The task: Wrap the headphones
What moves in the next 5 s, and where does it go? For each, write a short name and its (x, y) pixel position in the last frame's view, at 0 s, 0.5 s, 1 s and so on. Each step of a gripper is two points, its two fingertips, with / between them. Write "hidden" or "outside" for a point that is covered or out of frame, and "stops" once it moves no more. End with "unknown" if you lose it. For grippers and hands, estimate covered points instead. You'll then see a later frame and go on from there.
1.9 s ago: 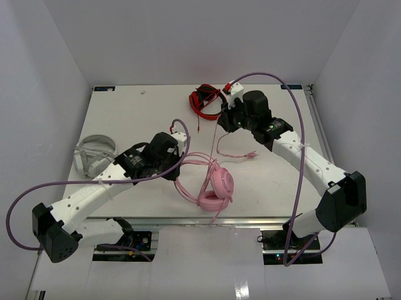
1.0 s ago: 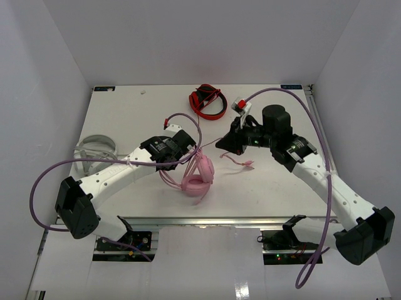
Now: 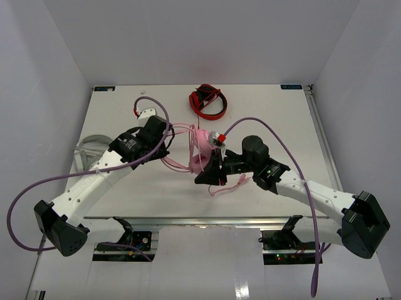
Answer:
pink headphones: (190, 149) (186, 144) (182, 137) (178, 131) (175, 138) (174, 135) (174, 137) (171, 133) (171, 134) (169, 135) (183, 153)
robot's left gripper: (158, 151)/(161, 150) (154, 153)/(157, 152) (152, 154)/(155, 152) (148, 150)/(150, 148) (144, 158)/(147, 155) (146, 157)/(148, 154) (146, 160)/(149, 157) (146, 158)/(148, 155) (146, 159)/(148, 156) (145, 160)/(147, 157) (161, 160)/(163, 160)
robot's right gripper: (194, 181)/(194, 181) (191, 173)/(191, 173) (187, 172)/(187, 172) (187, 173)/(187, 173) (189, 169)/(189, 169) (190, 175)/(192, 174) (185, 177)/(192, 171) (194, 176)/(201, 171) (195, 179)/(203, 173) (203, 174)/(203, 174) (210, 152)/(210, 152)

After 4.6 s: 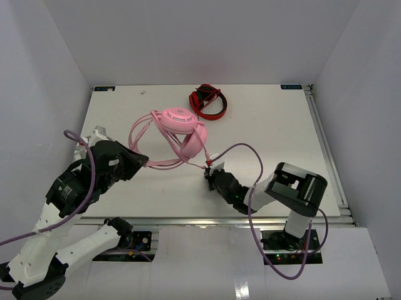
pink headphones: (170, 137) (186, 157) (200, 173) (199, 167) (203, 166) (201, 162) (196, 161) (190, 166) (190, 170) (192, 168) (189, 166)
robot's left gripper: (146, 159)/(148, 157) (164, 161)/(167, 161) (170, 161)/(173, 163) (167, 162)/(170, 163) (173, 160)/(176, 161) (166, 155)/(168, 156) (156, 151)/(159, 152) (157, 155)/(160, 155) (154, 156)/(157, 156) (159, 157)/(162, 157) (158, 156)/(161, 156)
robot's right gripper: (205, 171)/(205, 171) (211, 145)/(211, 145) (215, 137)/(215, 137) (223, 145)/(223, 145) (218, 144)/(218, 144) (218, 144)/(218, 144) (212, 147)/(212, 147) (206, 156)/(206, 156) (199, 158)/(199, 158) (194, 156)/(195, 156) (200, 161)/(200, 161)

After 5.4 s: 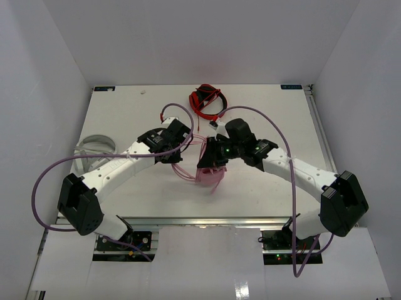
robot's left gripper: (171, 159)/(174, 159) (176, 164)/(179, 163) (181, 171)/(183, 170) (180, 169)/(183, 168) (176, 174)/(178, 173) (176, 173)/(178, 172) (177, 172)/(179, 171) (177, 172)/(180, 171) (177, 171)/(179, 169) (172, 170)/(175, 168) (170, 170)/(172, 169)
robot's right gripper: (198, 166)/(199, 165) (203, 160)/(205, 160) (206, 157)/(208, 157) (207, 156)/(209, 155) (208, 149)/(210, 148) (211, 148)/(213, 148) (209, 159)/(211, 158) (211, 159)/(213, 158) (212, 160)/(216, 159) (211, 160)/(218, 156) (213, 158)/(222, 153)

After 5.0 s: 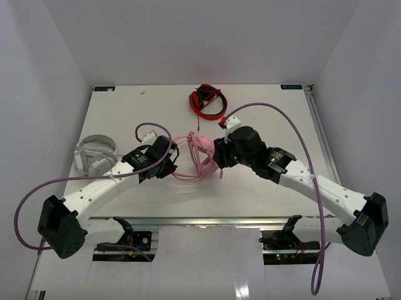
pink headphones: (195, 156) (195, 156) (195, 156) (195, 156) (194, 156) (193, 157) (193, 157) (193, 155) (199, 152) (207, 150) (217, 145)
robot's left gripper: (170, 170)/(173, 169) (170, 170)/(172, 169) (170, 170)/(172, 168) (170, 170)/(172, 168) (169, 169)/(171, 168) (168, 171)/(171, 169) (169, 171)/(171, 169) (169, 171)/(171, 169) (170, 168)/(172, 166) (176, 163)/(179, 162) (193, 154)/(196, 153)
robot's right gripper: (213, 158)/(222, 153) (206, 154)/(214, 150) (206, 154)/(209, 152) (204, 156)/(206, 154) (199, 158)/(202, 157) (199, 159)/(201, 157) (197, 159)/(201, 156) (197, 159)/(204, 155) (202, 156)/(211, 151) (221, 152)/(233, 147) (239, 150)/(252, 147)

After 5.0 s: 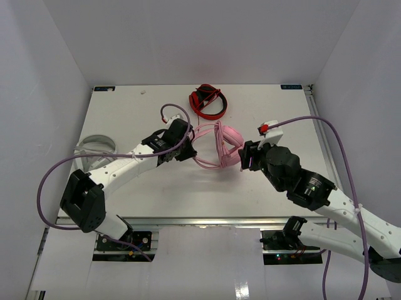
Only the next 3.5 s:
pink headphones: (217, 145) (197, 126) (158, 116) (151, 116) stops
robot's left gripper: (193, 154)/(195, 153) (175, 139)/(177, 137) (144, 132)/(145, 130) (141, 136)/(142, 134) (137, 138)/(146, 124) (137, 124)/(151, 112) (175, 156)/(192, 159) (174, 160)/(193, 166)
robot's right gripper: (239, 150)/(252, 146) (238, 153)/(251, 149) (238, 154)/(251, 150) (239, 153)/(252, 150) (239, 153)/(253, 150) (228, 161)/(240, 156) (212, 168)/(230, 158) (215, 163)/(233, 154)

